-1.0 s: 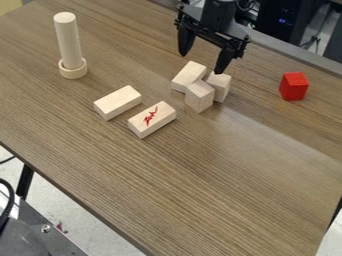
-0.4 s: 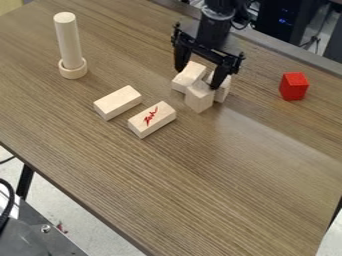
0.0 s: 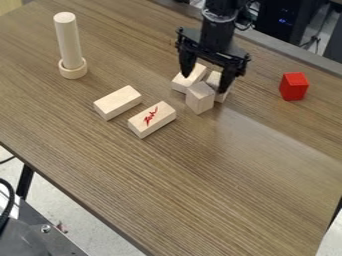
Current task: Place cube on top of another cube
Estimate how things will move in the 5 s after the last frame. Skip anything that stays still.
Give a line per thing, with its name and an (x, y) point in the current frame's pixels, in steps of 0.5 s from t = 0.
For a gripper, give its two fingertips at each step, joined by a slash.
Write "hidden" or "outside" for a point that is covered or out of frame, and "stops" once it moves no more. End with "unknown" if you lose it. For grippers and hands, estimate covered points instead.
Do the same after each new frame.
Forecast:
plain wooden cube: (218, 87) (219, 87) (220, 87) (223, 88) (222, 85) (216, 75) (208, 71) (202, 71) (200, 76) (199, 81) (201, 80)
black robot gripper: (185, 77)/(221, 93) (197, 77)/(232, 92) (208, 77)/(244, 90) (213, 81)/(241, 92) (213, 78)/(237, 89) (207, 67)/(231, 78) (200, 64)/(224, 75) (194, 64)/(218, 75) (193, 69)/(216, 81) (192, 75)/(215, 87) (193, 74)/(217, 86)

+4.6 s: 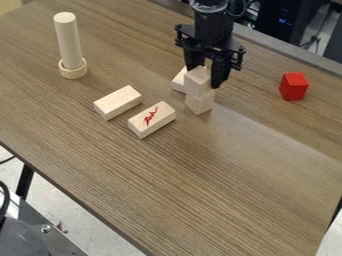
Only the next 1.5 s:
plain wooden cube: (199, 82) (201, 79) stops
black robot gripper: (192, 76)/(215, 88) (194, 73)/(217, 85) (196, 70)/(219, 82) (192, 71)/(224, 84)

